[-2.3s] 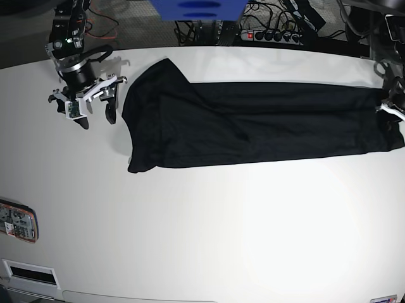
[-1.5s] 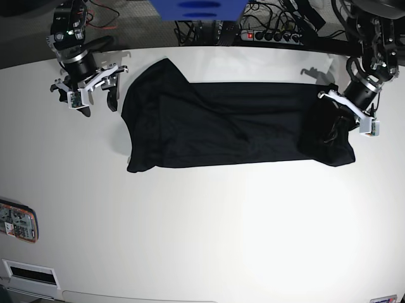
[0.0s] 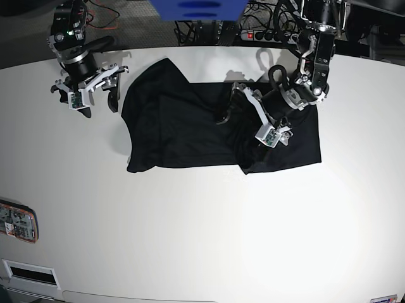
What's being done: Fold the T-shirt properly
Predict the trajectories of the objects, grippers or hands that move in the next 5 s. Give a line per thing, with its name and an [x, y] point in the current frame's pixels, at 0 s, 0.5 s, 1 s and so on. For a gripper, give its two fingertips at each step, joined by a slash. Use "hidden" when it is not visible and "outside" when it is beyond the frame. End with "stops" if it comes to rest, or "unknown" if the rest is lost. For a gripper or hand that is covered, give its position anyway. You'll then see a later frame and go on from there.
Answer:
black T-shirt: [219, 122] [219, 122] [219, 122] [219, 122] [219, 122] [219, 122] [219, 122] [219, 122] [220, 122] [221, 121] [205, 131]
robot's left gripper: [251, 151]/[222, 130] [240, 162]/[209, 138] [258, 169]/[221, 143] [256, 132]/[225, 111] [195, 137]/[165, 108] [280, 162]/[242, 140] [283, 153]/[246, 133] [282, 147]/[246, 127] [305, 144]/[268, 128] [308, 144]/[272, 127] [308, 143]/[272, 126]
robot's right gripper: [109, 104]/[87, 107] [109, 104]/[87, 107] [110, 104]/[88, 107] [110, 105]/[87, 108] [110, 105]/[87, 108] [115, 142]/[94, 143] [121, 109]/[103, 108] [139, 118]/[123, 114] [172, 113]/[157, 110] [174, 109]/[168, 108] [160, 121]/[158, 120]

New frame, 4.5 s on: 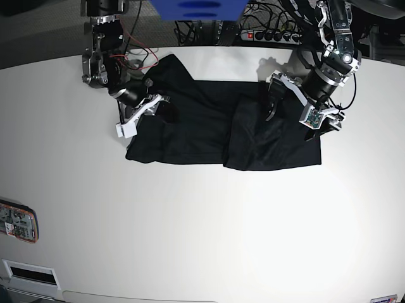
black T-shirt: [221, 121] [205, 131] [188, 141] [187, 144] [190, 145] [192, 146] [198, 146] [204, 146] [211, 144] [217, 139] [219, 138]
robot's left gripper: [308, 144]/[272, 127] [308, 143]/[272, 126] [307, 143]/[270, 126] [307, 143]/[270, 126] [299, 148]/[263, 129] [268, 148]/[239, 126] [249, 155]/[222, 132] [249, 155]/[221, 132] [250, 146]/[222, 120] [294, 152]/[261, 130] [303, 152]/[267, 128]
robot's right gripper: [174, 109]/[168, 108] [160, 121]/[158, 120] [117, 139]/[115, 139] [109, 152]/[107, 153] [118, 164]/[116, 164] [134, 164]/[132, 165] [157, 165]/[155, 167] [196, 169]/[195, 171] [201, 174]/[199, 176] [209, 158]/[207, 160] [207, 146]/[206, 148]

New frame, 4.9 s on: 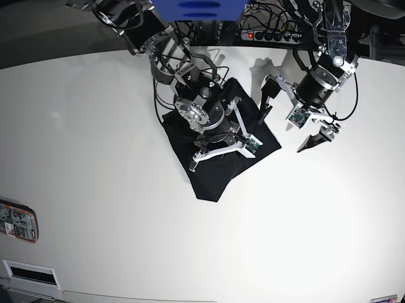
robot's left gripper: [300, 154]/[264, 129] [305, 152]/[268, 128] [323, 153]/[285, 132] [342, 156]/[302, 139] [331, 156]/[292, 138] [331, 154]/[292, 136] [331, 154]/[292, 136] [331, 154]/[292, 136] [331, 149]/[292, 132] stops
robot's right gripper: [210, 151]/[208, 153] [231, 138]/[218, 155] [233, 138]/[218, 157] [232, 136]/[211, 154] [215, 144]/[193, 159] [209, 137]/[196, 147] [209, 144]/[207, 145] [231, 140]/[230, 141] [250, 147]/[249, 148] [258, 156]/[257, 158] [270, 139]/[260, 157]

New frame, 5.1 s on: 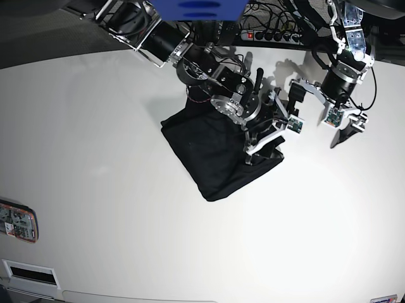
black T-shirt: [222, 138] [222, 138] [222, 138] [222, 138] [218, 139] [211, 144] [203, 149] [196, 148] [195, 144] stops
robot's left gripper: [329, 150]/[291, 132] [258, 124]/[225, 98] [283, 128]/[247, 108] [270, 117]/[236, 98] [270, 124]/[237, 107] [276, 156]/[244, 138] [270, 184]/[240, 165] [255, 199]/[228, 177] [249, 202]/[222, 178] [267, 200]/[234, 177] [263, 205]/[226, 182]
robot's right gripper: [273, 140]/[262, 160] [246, 202]/[226, 217] [233, 199]/[213, 213] [236, 202]/[216, 214] [219, 190]/[201, 202] [183, 168]/[166, 180] [164, 150]/[145, 160] [164, 119]/[144, 130] [192, 87]/[173, 101] [159, 133]/[137, 143] [139, 176]/[114, 184]

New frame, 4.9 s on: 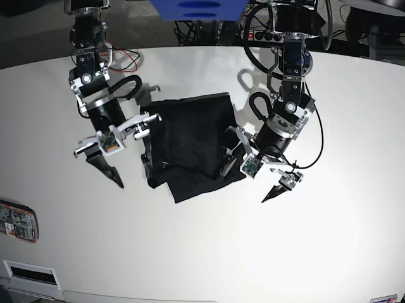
robot's left gripper: [262, 205]/[226, 182] [262, 203]/[225, 179] [266, 192]/[232, 169] [274, 182]/[242, 158] [287, 190]/[253, 166] [328, 181]/[291, 166] [344, 100]/[307, 81] [322, 56]/[289, 28] [315, 21]/outside [302, 18]/outside [292, 11]/outside
robot's right gripper: [141, 174]/[116, 183] [120, 174]/[95, 180] [111, 166]/[87, 172] [98, 158]/[73, 162] [90, 140]/[66, 144] [66, 99]/[43, 102] [73, 55]/[50, 61] [79, 27]/[57, 33] outside outside [138, 11]/[122, 13]

